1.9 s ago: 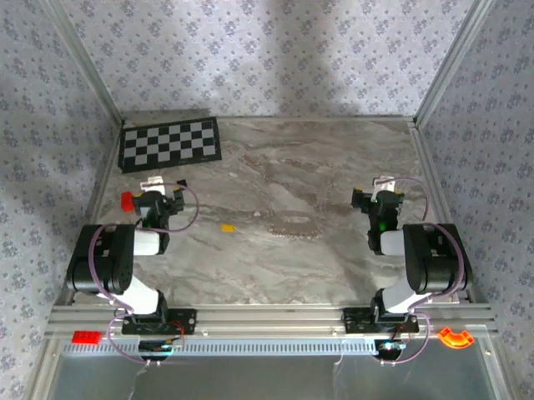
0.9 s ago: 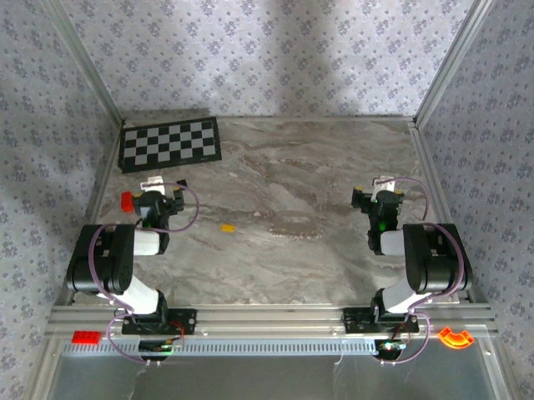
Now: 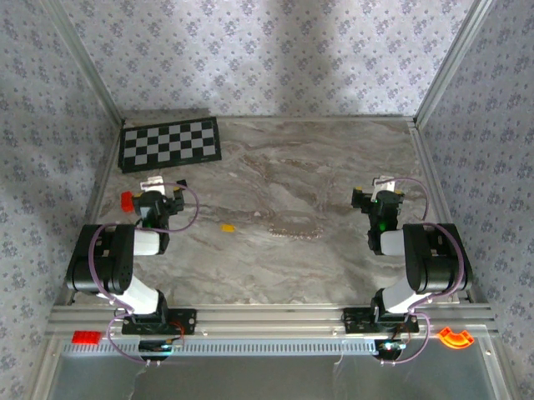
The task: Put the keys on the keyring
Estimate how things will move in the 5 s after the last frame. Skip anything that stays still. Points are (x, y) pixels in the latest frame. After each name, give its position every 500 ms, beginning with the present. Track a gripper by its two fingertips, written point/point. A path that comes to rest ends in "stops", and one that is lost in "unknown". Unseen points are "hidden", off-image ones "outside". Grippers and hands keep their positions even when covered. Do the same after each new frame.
robot's left gripper: (143, 195)/(172, 189) (143, 195)/(172, 189) (143, 195)/(172, 189) (143, 195)/(172, 189) (143, 195)/(172, 189) (143, 195)/(172, 189) (143, 195)/(172, 189) (143, 195)/(172, 190) (139, 191)/(169, 185) (153, 198)/(182, 188) (193, 209)/(221, 208)
robot's right gripper: (362, 188)/(391, 192) (362, 188)/(391, 192) (362, 188)/(391, 192) (362, 188)/(391, 192) (362, 188)/(391, 192) (362, 188)/(391, 192) (362, 188)/(391, 192) (362, 188)/(391, 192) (357, 182)/(387, 184) (333, 179)/(365, 178) (307, 201)/(337, 194)

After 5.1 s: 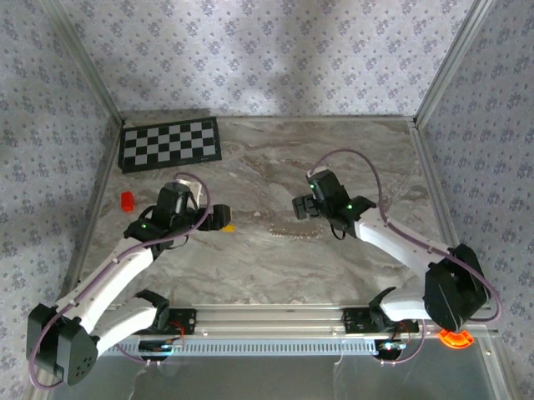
metal keyring plate with small rings: (295, 225) (295, 225) (295, 225) (295, 225) (295, 225) (296, 226) (296, 227) (285, 230) (260, 232) (262, 234) (264, 236)
robot's left gripper: (198, 210)/(226, 210) (213, 209)/(237, 211) (206, 208)/(230, 210) (204, 210)/(228, 212) (203, 210)/(227, 212) (202, 213)/(227, 215) (209, 210)/(231, 216) (218, 211)/(236, 220) (233, 208)/(245, 224) (249, 215)/(255, 236) (252, 209)/(258, 226)
robot's right gripper: (301, 203)/(330, 195) (276, 210)/(297, 200) (270, 218)/(281, 211) (267, 223)/(273, 218) (270, 226)/(274, 223) (272, 225)/(273, 225) (272, 225)/(272, 225) (269, 227)/(269, 227) (269, 221)/(270, 221) (270, 215)/(270, 215) (268, 221)/(268, 221)

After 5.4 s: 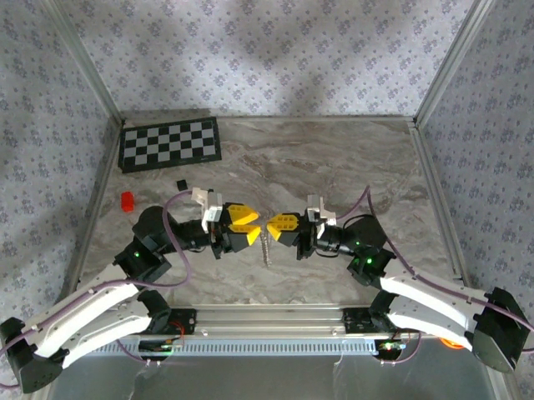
metal keyring plate with small rings: (265, 238) (264, 239) (263, 241) (265, 243) (268, 246) (272, 249) (276, 254) (276, 257) (277, 257) (278, 255) (279, 253)
robot's left gripper: (257, 214)/(260, 226) (263, 222)/(264, 230) (264, 225)/(264, 229) (264, 226)/(264, 227) (264, 231)/(264, 231) (268, 234)/(268, 234) (276, 240)/(276, 240) (278, 247)/(278, 247) stops
robot's right gripper: (268, 225)/(269, 224) (269, 227)/(269, 227) (268, 229)/(268, 228) (267, 229)/(267, 229) (269, 235)/(269, 227) (273, 243)/(276, 229) (283, 250)/(286, 239) (282, 250)/(284, 240) (281, 251)/(283, 242) (280, 251)/(281, 245) (280, 248)/(280, 248)

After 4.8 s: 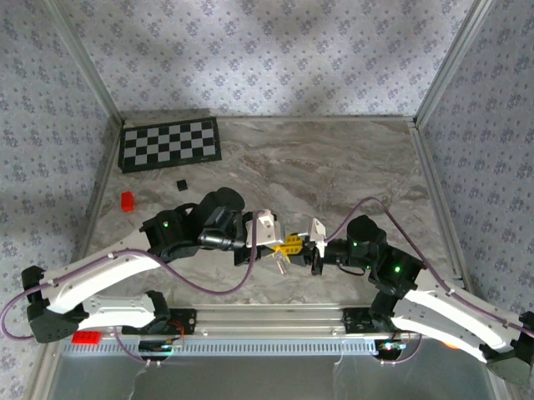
robot's right gripper: (280, 249)/(280, 246) (281, 250)/(281, 249) (282, 247)/(282, 247) (285, 244)/(285, 244) (287, 245)/(287, 245) (288, 246)/(288, 245) (294, 251)/(297, 234) (291, 255)/(294, 240) (286, 256)/(288, 243) (280, 256)/(281, 251) (281, 254)/(281, 254)

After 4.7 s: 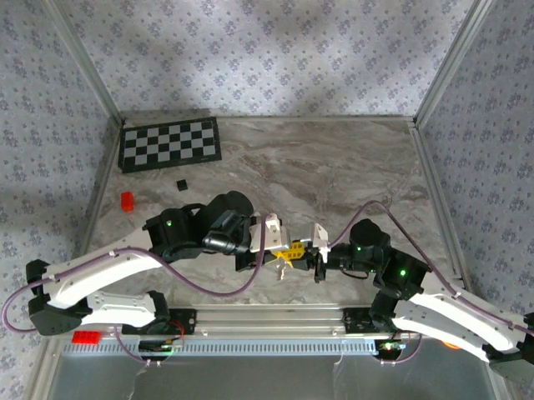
robot's left gripper: (279, 251)/(279, 251) (278, 242)/(280, 256) (277, 238)/(280, 251) (282, 234)/(284, 245) (279, 233)/(282, 244) (279, 234)/(281, 246) (284, 238)/(285, 251) (289, 244)/(289, 249) (286, 247)/(286, 247) (278, 238)/(278, 238) (277, 238)/(277, 238)
robot's right gripper: (281, 254)/(281, 254) (282, 253)/(282, 253) (282, 249)/(282, 249) (289, 247)/(289, 247) (289, 247)/(289, 247) (291, 248)/(291, 248) (292, 248)/(292, 247) (292, 248)/(292, 248) (290, 254)/(291, 240) (293, 251)/(298, 235) (293, 242)/(298, 230)

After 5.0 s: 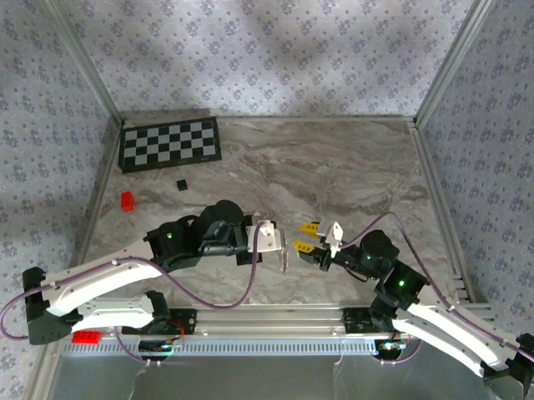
metal keyring plate with small rings: (284, 252) (283, 252) (283, 251) (281, 254) (277, 260) (276, 265) (274, 266) (266, 254) (253, 235) (239, 229) (229, 234)
robot's left gripper: (277, 238)/(277, 238) (280, 239)/(280, 240) (280, 238)/(280, 238) (278, 240)/(278, 240) (275, 251)/(275, 251) (267, 255)/(267, 255) (268, 255)/(268, 255) (267, 240)/(267, 241) (247, 222)/(247, 222) (231, 215)/(231, 215) (214, 217)/(214, 217)
robot's right gripper: (293, 242)/(299, 230) (289, 244)/(293, 234) (289, 245)/(291, 238) (292, 247)/(295, 238) (287, 245)/(288, 235) (284, 242)/(285, 232) (284, 242)/(286, 232) (281, 239)/(290, 213) (278, 209)/(295, 196) (252, 216)/(273, 210) (235, 221)/(247, 219)

